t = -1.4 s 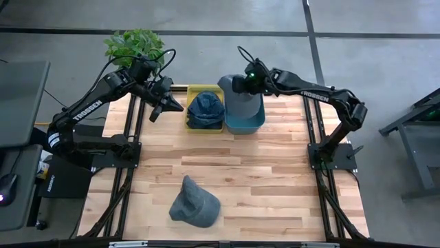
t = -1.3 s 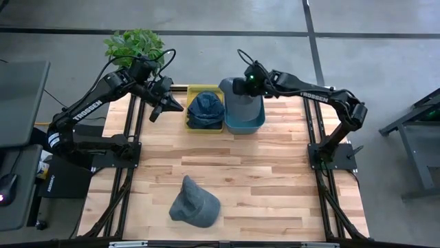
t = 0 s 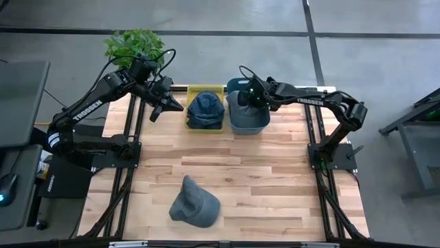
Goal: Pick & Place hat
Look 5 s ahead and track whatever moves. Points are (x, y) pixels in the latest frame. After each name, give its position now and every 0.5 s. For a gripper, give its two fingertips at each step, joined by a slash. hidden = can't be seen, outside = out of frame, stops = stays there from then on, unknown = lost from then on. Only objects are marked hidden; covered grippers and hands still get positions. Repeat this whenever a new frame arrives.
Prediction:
robot's left gripper: (183, 110)/(183, 110) (183, 110)/(183, 110) (182, 110)/(182, 110) (182, 111)/(182, 111) (182, 112)/(182, 112) (180, 112)/(180, 112) (171, 118)/(171, 118) (162, 130)/(162, 130) (174, 159)/(174, 159) (176, 175)/(176, 175) (178, 174)/(182, 180)
robot's right gripper: (249, 104)/(249, 104) (252, 102)/(252, 102) (251, 105)/(251, 105) (251, 102)/(252, 103) (248, 100)/(254, 100) (251, 89)/(257, 89) (253, 95)/(258, 92) (250, 118)/(255, 113) (252, 138)/(256, 132) (255, 146)/(258, 139) (258, 149)/(261, 141)

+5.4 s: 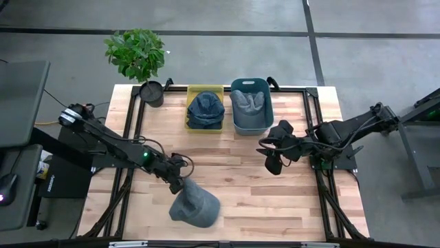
dark gray denim cap: (195, 204) (195, 204) (195, 204) (195, 204) (195, 204) (195, 205) (197, 209) (198, 209) (202, 202) (213, 184) (219, 174)
robot's left gripper: (178, 174)/(183, 183) (179, 177)/(183, 183) (182, 175)/(184, 181) (183, 175)/(184, 180) (184, 176)/(185, 182) (188, 182)/(187, 188) (189, 184)/(189, 188) (189, 186)/(189, 186) (194, 183)/(194, 183) (210, 165)/(210, 165) (214, 156)/(214, 156)
robot's right gripper: (258, 150)/(260, 143) (258, 151)/(261, 144) (258, 150)/(261, 142) (257, 146)/(261, 139) (257, 145)/(260, 137) (256, 144)/(260, 137) (256, 144)/(259, 137) (256, 144)/(259, 137) (254, 152)/(256, 145) (241, 164)/(242, 156) (235, 169)/(237, 158)

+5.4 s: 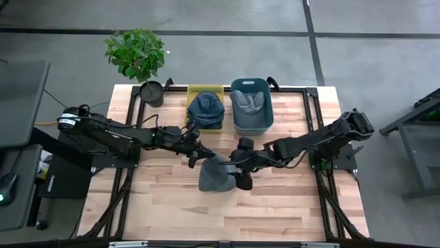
dark gray denim cap: (219, 173) (219, 173) (219, 174) (220, 174) (225, 170) (230, 167) (236, 156) (243, 118) (245, 98) (245, 98) (247, 102)
robot's left gripper: (214, 155)/(214, 155) (214, 155)/(214, 155) (215, 155)/(215, 155) (215, 155)/(215, 155) (215, 154)/(215, 155) (213, 144)/(212, 152) (198, 133)/(198, 139) (196, 131)/(197, 138) (196, 123)/(197, 131) (195, 120)/(197, 127) (195, 120)/(197, 127)
robot's right gripper: (228, 175)/(229, 159) (222, 175)/(224, 160) (219, 178)/(221, 164) (220, 174)/(221, 168) (220, 171)/(220, 171) (226, 170)/(226, 170) (240, 152)/(240, 152) (253, 111)/(253, 111) (258, 91)/(258, 91) (248, 92)/(248, 92) (255, 98)/(255, 98)

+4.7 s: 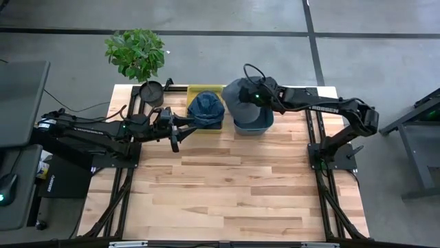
dark gray denim cap: (244, 99) (248, 104) stops
robot's left gripper: (195, 120)/(197, 127) (194, 120)/(197, 127) (194, 120)/(197, 127) (194, 120)/(197, 127) (195, 120)/(197, 127) (194, 120)/(196, 127) (194, 119)/(196, 127) (195, 122)/(197, 130) (196, 124)/(197, 131) (195, 124)/(196, 133) (177, 125)/(176, 133)
robot's right gripper: (250, 95)/(250, 95) (256, 100)/(256, 100) (257, 104)/(257, 104) (255, 102)/(258, 103) (257, 97)/(262, 99) (257, 99)/(262, 99) (259, 106)/(263, 103) (264, 122)/(267, 118) (273, 128)/(274, 124) (283, 121)/(284, 117) (286, 118)/(288, 114)

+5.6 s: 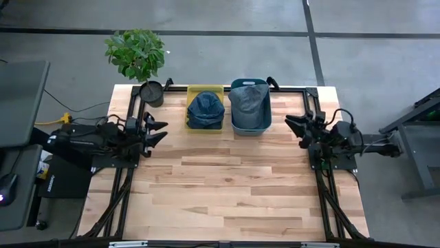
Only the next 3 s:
robot's left gripper: (169, 125)/(168, 133) (168, 126)/(168, 134) (170, 131)/(168, 139) (170, 135)/(168, 145) (173, 142)/(172, 150) stops
robot's right gripper: (285, 120)/(286, 117) (284, 125)/(284, 121) (278, 137)/(278, 131) (278, 140)/(278, 134) (275, 150)/(274, 144) stops

